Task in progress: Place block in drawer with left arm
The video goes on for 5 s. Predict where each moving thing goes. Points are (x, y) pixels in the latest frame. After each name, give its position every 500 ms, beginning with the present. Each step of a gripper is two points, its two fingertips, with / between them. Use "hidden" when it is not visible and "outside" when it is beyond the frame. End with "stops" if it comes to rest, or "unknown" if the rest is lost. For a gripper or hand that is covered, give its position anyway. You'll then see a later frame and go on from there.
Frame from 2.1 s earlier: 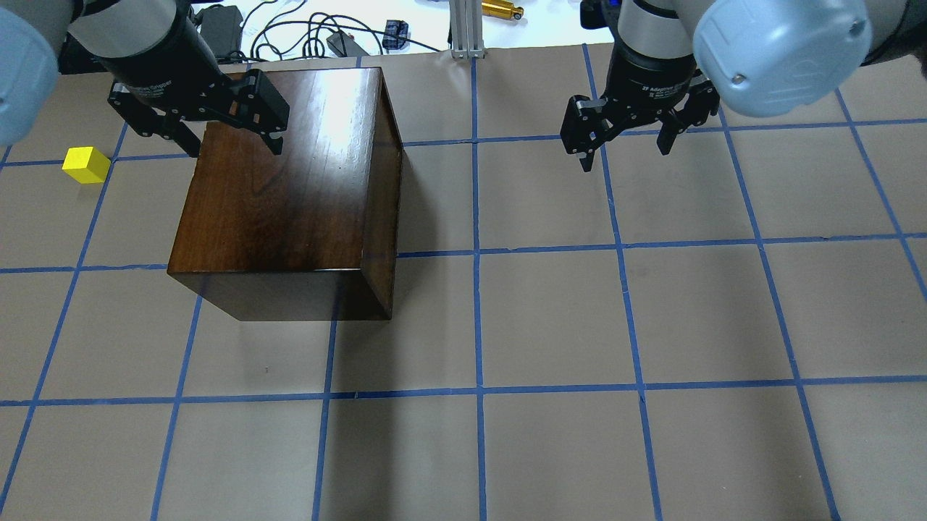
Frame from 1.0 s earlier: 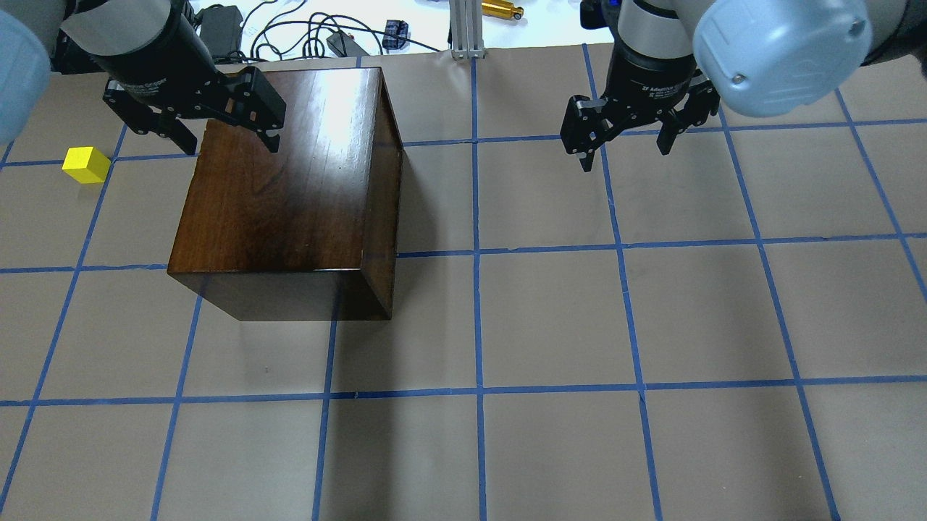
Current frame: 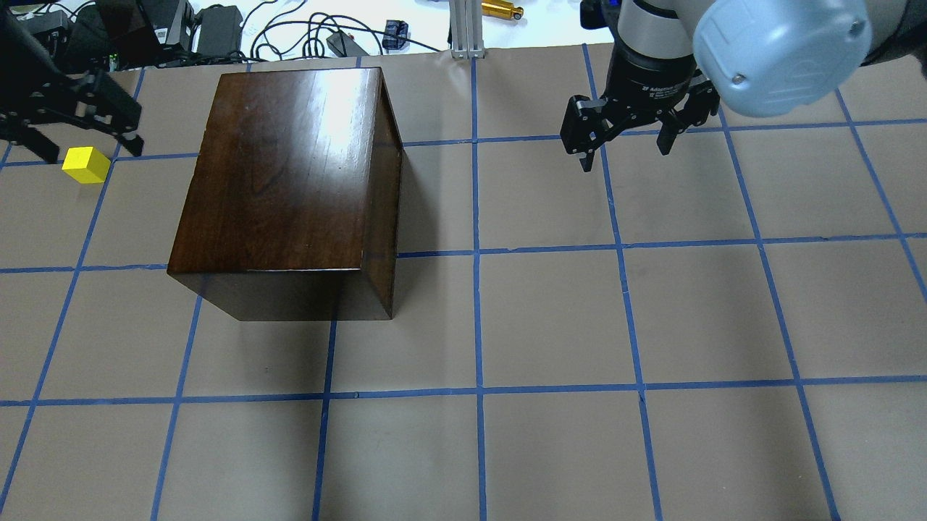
light wooden drawer with dark front: (275, 192) (275, 192) (275, 192) (275, 192) (275, 192) (275, 192) (275, 192) (275, 192) (273, 192) (264, 192) (250, 192)
robot's left gripper: (54, 159)/(131, 151) outside/(19, 193) outside/(18, 206) (25, 219)/(69, 211) (99, 203)/(135, 193) (150, 184)/(181, 173) (171, 188)/(201, 177) (185, 195)/(214, 184) (185, 196)/(214, 185) (162, 199)/(192, 188) (131, 202)/(162, 190)

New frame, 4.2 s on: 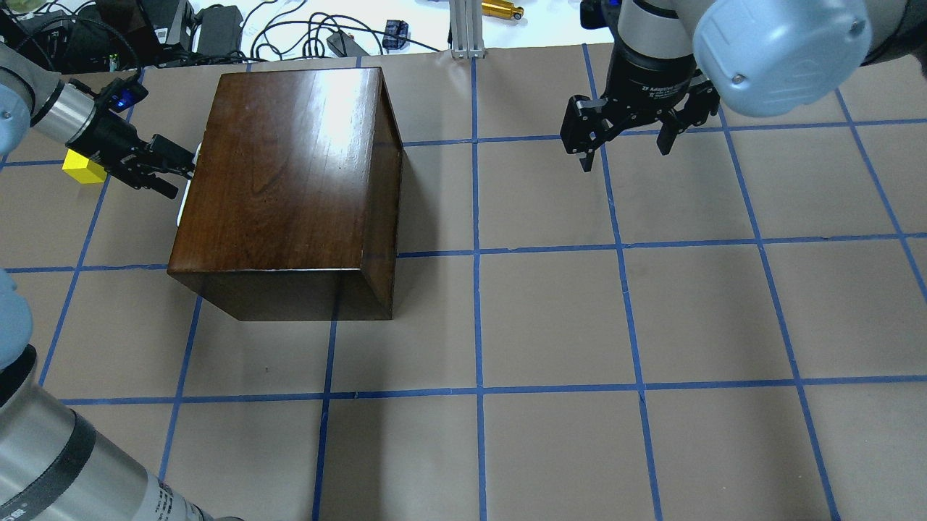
light wooden drawer with dark front: (272, 192) (258, 192) (244, 192) (230, 192) (216, 193) (205, 194) stops
robot's left gripper: (180, 195)/(209, 184) (149, 201)/(180, 190) (120, 205)/(151, 193) (115, 209)/(146, 196) (106, 212)/(137, 198) (84, 214)/(116, 201) (56, 201)/(92, 189) (2, 193)/(47, 183) outside/(25, 191) (46, 175)/(114, 167) (154, 154)/(227, 149)

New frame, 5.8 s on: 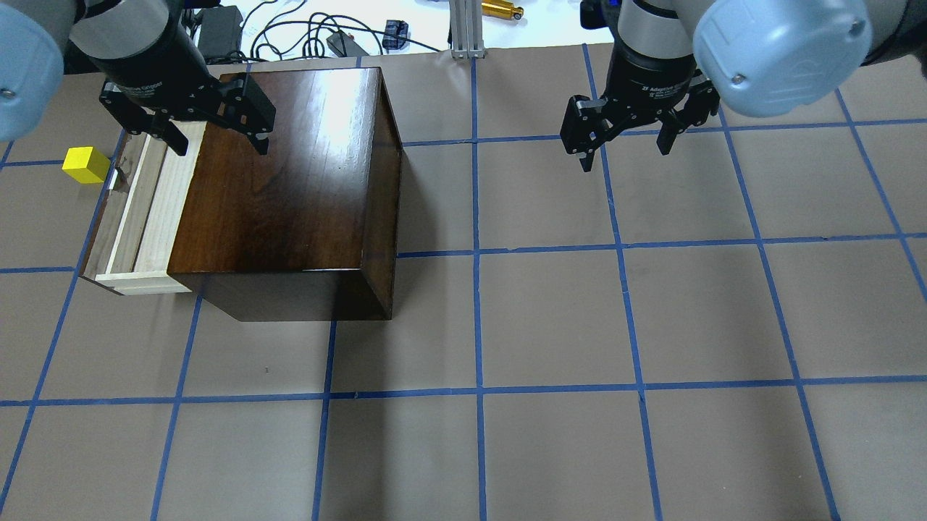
robot's left gripper: (189, 149)/(262, 148) (188, 150)/(261, 148) (158, 151)/(230, 149) (67, 158)/(122, 174) (52, 136)/(82, 167) (49, 122)/(53, 162) (51, 127)/(45, 168) (68, 134)/(60, 174) (74, 143)/(66, 181) (82, 145)/(73, 183) (92, 148)/(83, 186)

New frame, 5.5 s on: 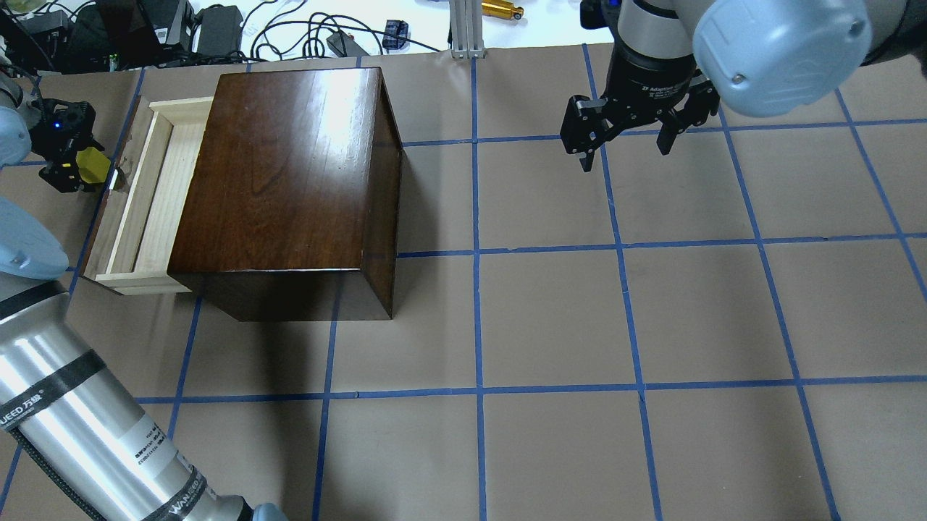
yellow block: (90, 165) (90, 165) (90, 165) (89, 165) (83, 161) (51, 144) (41, 142) (101, 156) (162, 170) (176, 185) (174, 188)
robot's left gripper: (101, 153)/(93, 190) (99, 156)/(91, 192) (99, 164)/(94, 186) (99, 163)/(94, 185) (95, 161)/(90, 182) (63, 142)/(56, 166) (50, 144)/(42, 170) (110, 152)/(104, 181) (174, 164)/(167, 191) (194, 185)/(189, 211) (179, 160)/(168, 207)

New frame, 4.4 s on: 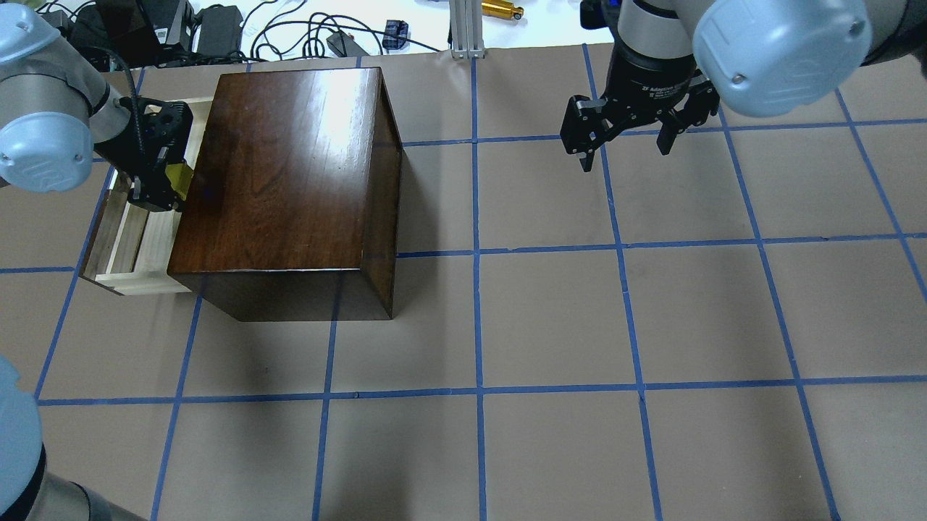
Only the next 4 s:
robot's left gripper: (193, 182)/(187, 208) (186, 168)/(177, 211) (154, 151)/(140, 202) (118, 169)/(114, 223) (136, 172)/(171, 212) (222, 174)/(286, 192) (211, 178)/(288, 173) stops

